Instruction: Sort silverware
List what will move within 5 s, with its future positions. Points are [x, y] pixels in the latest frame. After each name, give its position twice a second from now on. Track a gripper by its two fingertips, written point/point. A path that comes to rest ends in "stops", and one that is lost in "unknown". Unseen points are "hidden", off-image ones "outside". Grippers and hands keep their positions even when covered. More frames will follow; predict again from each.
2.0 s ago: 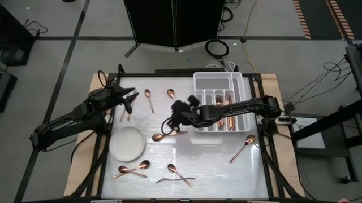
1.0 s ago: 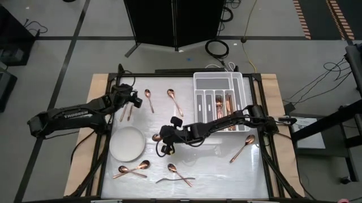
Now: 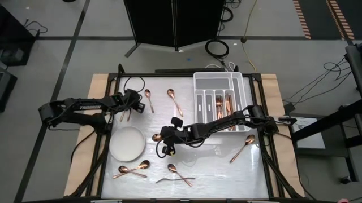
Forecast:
copper fork: [132, 105] [131, 106] [131, 107] [132, 107] [134, 108] [134, 105] [134, 103] [135, 100] [142, 96] [145, 98] [149, 100]
robot's left gripper: [133, 100]/[138, 103] [132, 99]/[137, 102] [131, 101]/[136, 103] [130, 102]/[135, 104] [137, 103]/[140, 105] [138, 104]/[139, 105] [137, 103]/[138, 103] [137, 95]/[137, 95] [147, 94]/[147, 94] [146, 96]/[146, 96] [150, 98]/[150, 98]
robot's right gripper: [161, 136]/[163, 133] [163, 139]/[164, 135] [163, 139]/[164, 135] [163, 139]/[164, 135] [164, 139]/[165, 135] [164, 139]/[165, 135] [165, 139]/[166, 135] [167, 138]/[168, 134] [172, 121]/[174, 119] [153, 111]/[156, 108] [151, 110]/[155, 105]

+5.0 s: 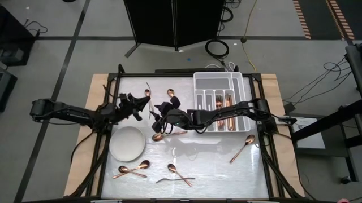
copper fork: [149, 100] [154, 100] [155, 102] [154, 104] [181, 103] [212, 107] [219, 112] stops
robot's left gripper: [150, 98]/[150, 98] [155, 99]/[155, 100] [155, 99]/[155, 99] [156, 99]/[156, 100] [153, 99]/[156, 105] [150, 101]/[151, 107] stops
robot's right gripper: [151, 110]/[155, 105] [152, 105]/[157, 100] [153, 102]/[157, 98] [155, 101]/[155, 101] [168, 96]/[168, 96] [208, 103]/[208, 103] [216, 109]/[216, 109] [217, 112]/[217, 112] [218, 114]/[219, 114] [217, 107]/[220, 107] [196, 105]/[198, 104]

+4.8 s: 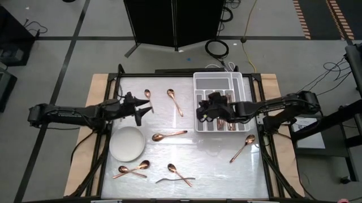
copper fork: [175, 180] [175, 180] [175, 180] [175, 180] [175, 180] [175, 180] [175, 180] [175, 180] [168, 170] [179, 144] [204, 111]
robot's left gripper: [150, 101]/[152, 107] [155, 111]/[155, 118] [159, 117]/[158, 125] stops
robot's right gripper: [199, 103]/[202, 101] [186, 120]/[187, 118] [170, 143]/[171, 140] [162, 161]/[162, 158] [161, 182]/[161, 178] [171, 180]/[171, 177] [173, 181]/[173, 177] [176, 179]/[176, 177] [160, 167]/[160, 167] [186, 137]/[186, 137] [204, 103]/[204, 103]

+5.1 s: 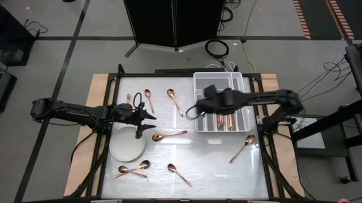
copper fork: [211, 104] [217, 107] [219, 109] [219, 111] stops
robot's left gripper: [157, 119]/[156, 126] [155, 120]/[155, 127] [155, 121]/[155, 128] [154, 121]/[154, 128] [155, 122]/[155, 128] [152, 133]/[152, 139] [131, 101]/[137, 105] [124, 100]/[130, 103] [124, 103]/[130, 106] [127, 106]/[130, 107] [127, 106]/[128, 106]
robot's right gripper: [209, 99]/[209, 99] [219, 107]/[219, 107] [217, 106]/[217, 106] [217, 108]/[219, 108] [206, 107]/[209, 106] [192, 118]/[193, 115] [185, 120]/[186, 118] [185, 127]/[186, 124] [185, 126]/[186, 123] stops

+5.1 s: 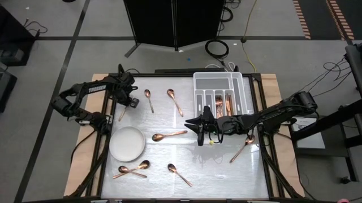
copper fork: [126, 107] [126, 106] [129, 105] [137, 104] [152, 105] [168, 106] [174, 108] [178, 108] stops
robot's left gripper: [127, 106]/[128, 106] [128, 105]/[128, 105] [131, 102]/[131, 102] [137, 101]/[137, 101] [153, 105]/[153, 105] [171, 102]/[171, 102] [177, 109]/[177, 109] [180, 106]/[180, 106] [179, 103]/[179, 103] [179, 102]/[179, 102] [179, 106]/[179, 106]
robot's right gripper: [185, 124]/[185, 121] [184, 122]/[185, 119] [184, 121]/[185, 118] [184, 120]/[185, 118] [184, 120]/[185, 117] [184, 120]/[185, 117] [183, 118]/[184, 115] [185, 115]/[186, 113] [186, 111]/[188, 109] [182, 113]/[184, 111] [182, 113]/[184, 111]

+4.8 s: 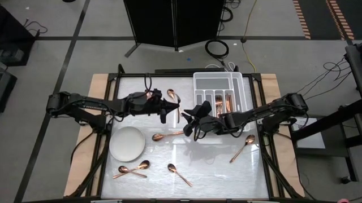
copper fork: [179, 107] [178, 107] [178, 107] [179, 108] [180, 111] [181, 114] [183, 115] [200, 109] [217, 108] [220, 110] [219, 111]
robot's left gripper: [179, 105]/[179, 105] [179, 105]/[179, 105] [179, 105]/[179, 105] [181, 105]/[181, 105] [181, 106]/[181, 106] [180, 107]/[181, 110] [173, 113]/[174, 121] [158, 121]/[157, 129] [156, 129]/[152, 137] stops
robot's right gripper: [182, 113]/[184, 111] [179, 113]/[182, 110] [177, 117]/[181, 111] [172, 113]/[177, 109] [175, 110]/[175, 110] [175, 112]/[175, 112] [178, 113]/[178, 113] [195, 112]/[195, 112] [211, 112]/[211, 112] [217, 111]/[217, 111] [218, 112]/[218, 112]

